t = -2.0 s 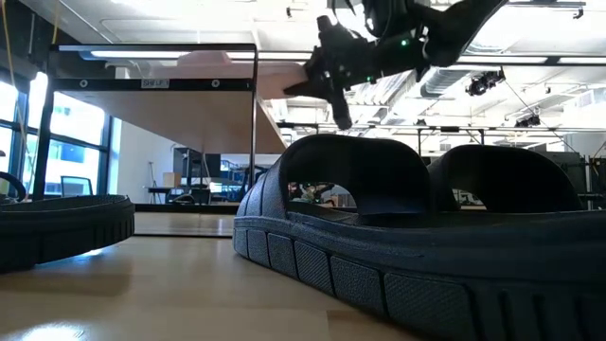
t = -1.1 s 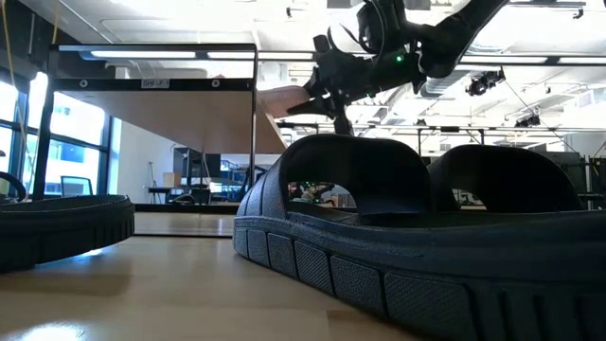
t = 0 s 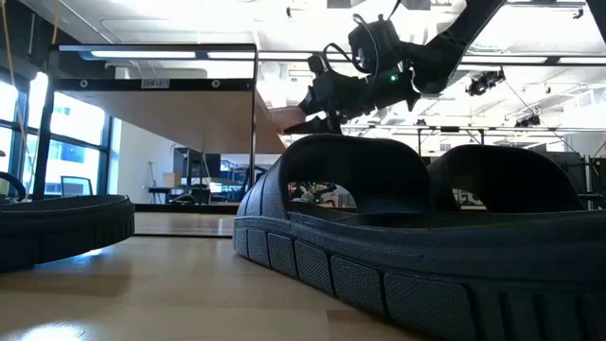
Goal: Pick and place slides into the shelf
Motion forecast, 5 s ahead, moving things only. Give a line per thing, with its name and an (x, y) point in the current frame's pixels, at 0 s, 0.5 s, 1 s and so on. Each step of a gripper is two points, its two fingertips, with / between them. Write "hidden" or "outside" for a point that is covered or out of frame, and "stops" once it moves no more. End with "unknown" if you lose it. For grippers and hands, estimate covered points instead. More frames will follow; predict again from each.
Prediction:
robot's right gripper: (284, 130)/(282, 123) (283, 132)/(280, 118) (288, 141)/(284, 123) (286, 135)/(283, 117) (292, 132)/(288, 115) (307, 132)/(302, 116) (328, 132)/(322, 119) (333, 108)/(333, 108) (323, 110)/(323, 110) (316, 119)/(316, 119) (310, 117)/(310, 117)

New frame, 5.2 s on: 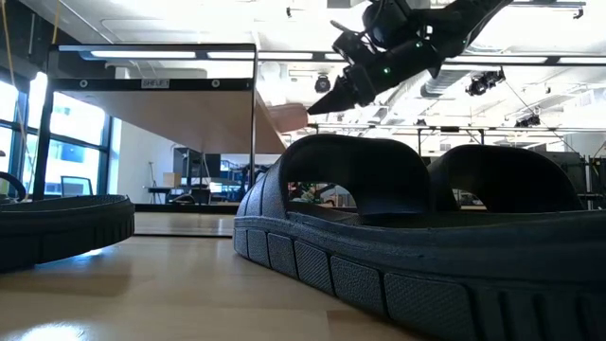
robot's right gripper: (307, 112)/(307, 112) (303, 114)/(303, 114) (356, 128)/(356, 128) (388, 164)/(391, 157) (398, 187)/(403, 177) (407, 193)/(412, 181) (412, 196)/(417, 185) (415, 197)/(417, 191) (407, 187)/(407, 187) (388, 94)/(388, 94) outside

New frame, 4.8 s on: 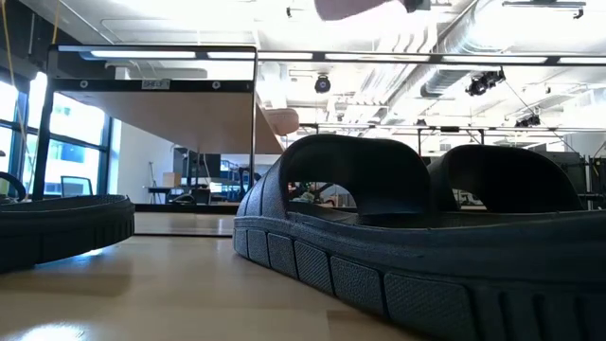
pink slide sandal: (352, 3) hidden hidden hidden hidden hidden hidden hidden (260, 6) (230, 22) (195, 37)
robot's left gripper: outside outside outside outside outside outside outside outside outside outside (120, 6)/(119, 7)
robot's right gripper: outside outside outside outside outside outside outside outside outside (310, 23)/(303, 29) (318, 55)/(317, 55)

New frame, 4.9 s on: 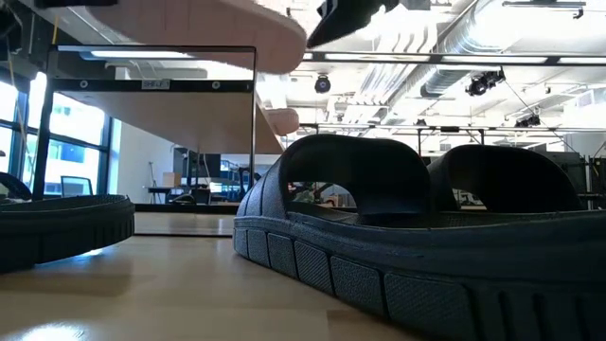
pink slide sandal: (200, 32) (178, 54) (172, 65) (170, 66) (168, 66) (167, 63) (168, 63) (168, 61) (168, 55) (167, 48) (164, 45)
robot's left gripper: outside (112, 37)/(110, 39) (106, 56)/(102, 60) (95, 63)/(91, 66) (91, 63)/(86, 66) (93, 57)/(88, 60) (96, 53)/(91, 56) (98, 50)/(94, 52) (101, 35)/(97, 38) (106, 19)/(95, 21) (104, 16)/(88, 13)
robot's right gripper: (312, 45)/(309, 46) (332, 52)/(332, 52) (320, 62)/(318, 64) (296, 97)/(289, 84) (280, 106)/(275, 90) (273, 94)/(268, 78) (268, 99)/(262, 83) (269, 102)/(263, 86) (267, 97)/(265, 89) (268, 93)/(267, 90) (268, 90)/(268, 87)

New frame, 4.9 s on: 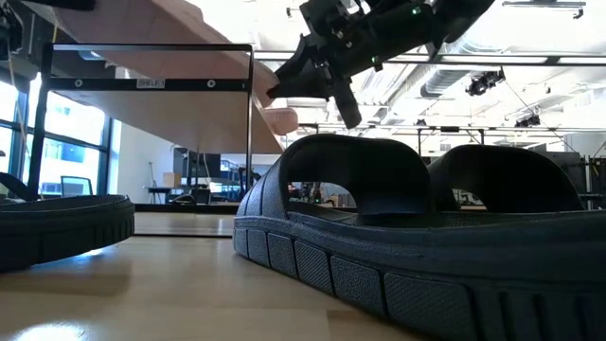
pink slide sandal: (161, 41) (174, 61) (187, 74) (203, 84) (215, 93) (214, 90) (214, 92) (214, 94) stops
robot's left gripper: (108, 6)/(95, 3) (108, 22)/(79, 16) (98, 8)/outside (95, 16)/(73, 2) stops
robot's right gripper: (269, 92)/(268, 89) (269, 89)/(268, 87) (276, 91)/(276, 88) (295, 84)/(295, 81) (288, 102)/(287, 99) (286, 99)/(286, 97) (282, 103)/(282, 101) (282, 108)/(281, 103) (282, 111)/(281, 101) (279, 113)/(278, 103) (276, 114)/(275, 103)

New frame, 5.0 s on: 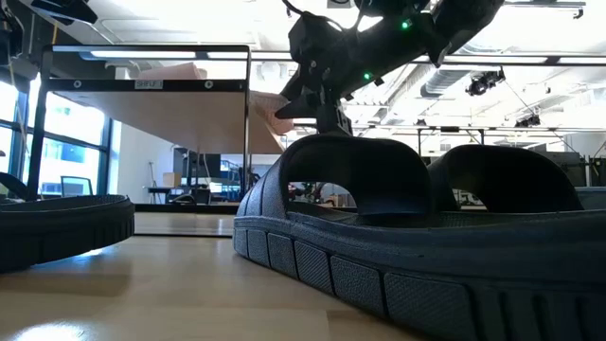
robot's right gripper: (276, 114)/(275, 103) (277, 118)/(276, 98) (281, 117)/(280, 95) (296, 110)/(293, 86) (344, 47)/(344, 23) outside (383, 38)/(377, 32) (413, 59)/(399, 56) (457, 65)/(434, 66) (495, 139)/(469, 127) (477, 179)/(459, 160)

